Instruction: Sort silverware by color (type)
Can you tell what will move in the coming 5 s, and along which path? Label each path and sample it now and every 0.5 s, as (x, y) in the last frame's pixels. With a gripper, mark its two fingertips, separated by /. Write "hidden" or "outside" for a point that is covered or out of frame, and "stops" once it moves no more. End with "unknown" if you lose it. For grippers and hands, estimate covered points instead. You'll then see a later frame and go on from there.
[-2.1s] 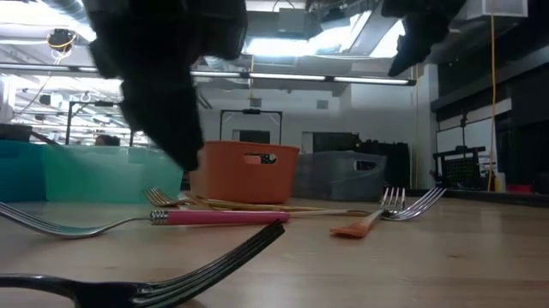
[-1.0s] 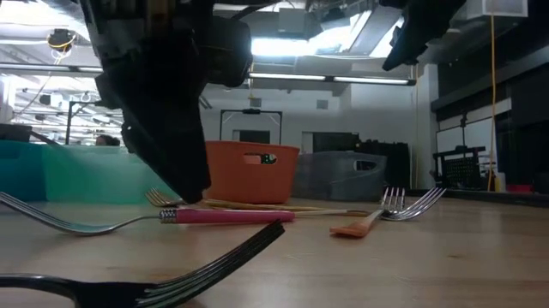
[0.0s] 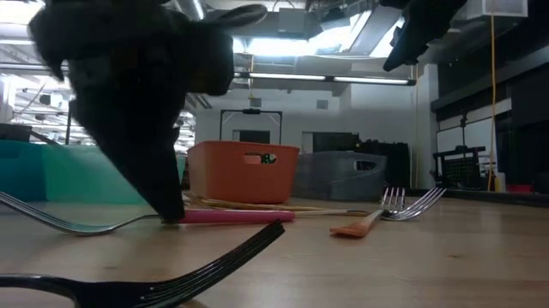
pink-handled fork: (154, 218) (154, 218) (172, 195) (196, 166) (224, 131) (269, 72) (282, 52) (282, 51) (283, 50) (285, 47) (287, 45)
robot's left gripper: (172, 220)/(172, 220) (167, 237)/(166, 242) (161, 241)/(161, 243) (179, 201)/(179, 201) (243, 126)/(246, 125) (272, 69)/(276, 68) (287, 45)/(291, 44) (287, 43)/(291, 43) stops
robot's right gripper: (389, 65)/(385, 71) (389, 65)/(385, 71) (389, 65)/(385, 71) (388, 65)/(384, 71) (385, 62)/(382, 69) (340, 39)/(340, 48) (305, 19)/(306, 29) (306, 24)/(308, 34) (302, 21)/(305, 32) (282, 24)/(284, 35) (282, 26)/(284, 34)

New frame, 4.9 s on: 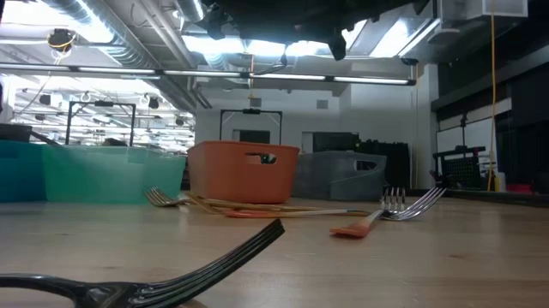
pink-handled fork: (287, 44) (287, 46) (287, 46) (295, 46) (282, 59) (260, 108) (255, 133) hidden hidden hidden hidden
orange plastic basket: (244, 172) (244, 172) (244, 172) (244, 172) (244, 172) (244, 172) (253, 172) (256, 172) stops
robot's left gripper: (290, 40)/(294, 40) (290, 41)/(294, 40) (287, 41)/(297, 39) (281, 18)/(292, 14) (243, 1)/outside (225, 24)/(231, 20) (224, 26)/(230, 22) stops
robot's right gripper: (282, 25)/(284, 35) (283, 29)/(283, 31) (283, 30)/(283, 30) (285, 33)/(285, 33) (276, 49)/(277, 49) (243, 102)/(243, 102) (243, 135)/(244, 135) (241, 135)/(242, 136) (240, 135)/(243, 137) (240, 135)/(243, 137) (279, 104)/(280, 106)

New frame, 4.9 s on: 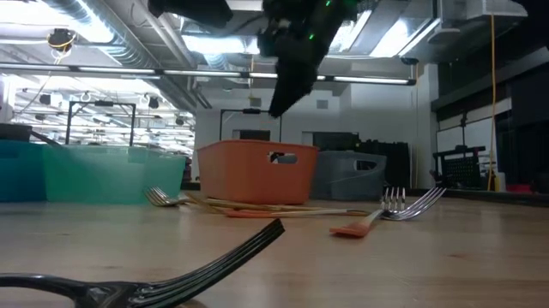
robot's left gripper: (226, 29)/(231, 22) (227, 28)/(231, 20) (227, 28)/(232, 18) (228, 41)/(228, 23) (189, 83)/(174, 58) (147, 149)/(114, 130) (103, 191)/(44, 180) (79, 208)/(5, 205) (36, 214)/outside (63, 269)/outside (54, 276)/(14, 290)
robot's right gripper: (271, 118)/(272, 119) (314, 60)/(315, 62) (351, 53)/(352, 55) (368, 82)/(368, 84) (365, 82)/(366, 83) stops

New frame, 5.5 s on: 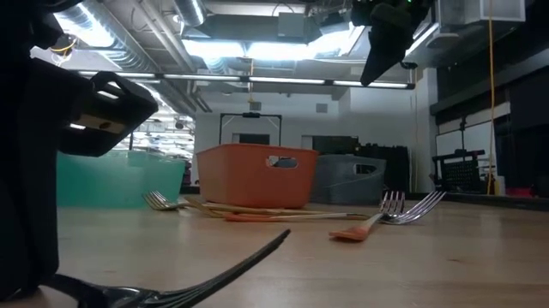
dark teal fork: (133, 293) (127, 287) (124, 235) (129, 96) (133, 38) (201, 69) (245, 85) (262, 82) (273, 79) (287, 73) (293, 66)
robot's left gripper: (32, 286)/(27, 288) (31, 266)/(27, 267) (59, 218)/(56, 218) (115, 102)/(114, 102) (159, 38)/(158, 38) (217, 68)/(216, 68) (263, 80)/(263, 80) (271, 74)/(271, 75) (277, 71)/(278, 71) (292, 65)/(292, 65) (304, 51)/(304, 50)
robot's right gripper: (363, 81)/(364, 82) (363, 81)/(364, 82) (362, 81)/(363, 82) (362, 80)/(363, 82) (362, 80)/(363, 82) (356, 61)/(357, 64) (349, 57)/(351, 60) (340, 56)/(344, 60) (345, 58)/(348, 62) (327, 64)/(329, 70) (313, 51)/(315, 59)

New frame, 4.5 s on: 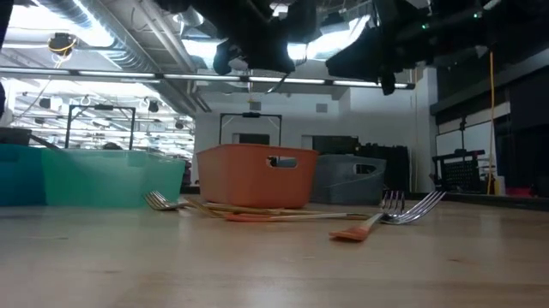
dark teal fork: (287, 73) (293, 66) (298, 60) (301, 56) (299, 56) (298, 56) (298, 55) (299, 55) (300, 53) stops
robot's left gripper: (292, 65)/(292, 65) (304, 51)/(304, 50) (304, 50)/(304, 50) (304, 49)/(305, 49) (303, 48)/(303, 48) (303, 47)/(303, 46) (303, 46)/(303, 46) (303, 46)/(304, 46) (304, 44)/(304, 44) (305, 42)/(305, 42) (307, 41)/(308, 40)
robot's right gripper: (327, 64)/(329, 70) (313, 51)/(315, 59) (312, 47)/(313, 57) (301, 57)/(303, 66) (286, 52)/(289, 61) (286, 55)/(288, 64) (289, 48)/(291, 58) (292, 51)/(294, 62) (298, 60)/(300, 69) (295, 55)/(298, 64) (294, 50)/(297, 60)

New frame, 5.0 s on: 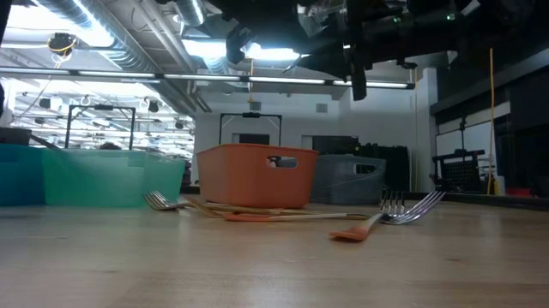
dark teal fork: (304, 51) (306, 47) (307, 41) (307, 41) (307, 39) (322, 44) (333, 80) (335, 118) (330, 144) (335, 148) (335, 149)
robot's left gripper: (307, 41)/(308, 40) (311, 34)/(312, 34) (311, 34)/(311, 34) (311, 34)/(311, 34) (312, 35)/(320, 29) (305, 13)/(313, 6) (299, 26)/(307, 21) stops
robot's right gripper: (294, 50)/(297, 60) (293, 48)/(295, 57) (294, 53)/(294, 54) (294, 53)/(294, 53) (295, 50)/(295, 50) (313, 57)/(313, 57) (329, 91)/(329, 91) (334, 126)/(334, 126) (333, 155)/(333, 155) (341, 161)/(341, 161) (343, 162)/(343, 162)

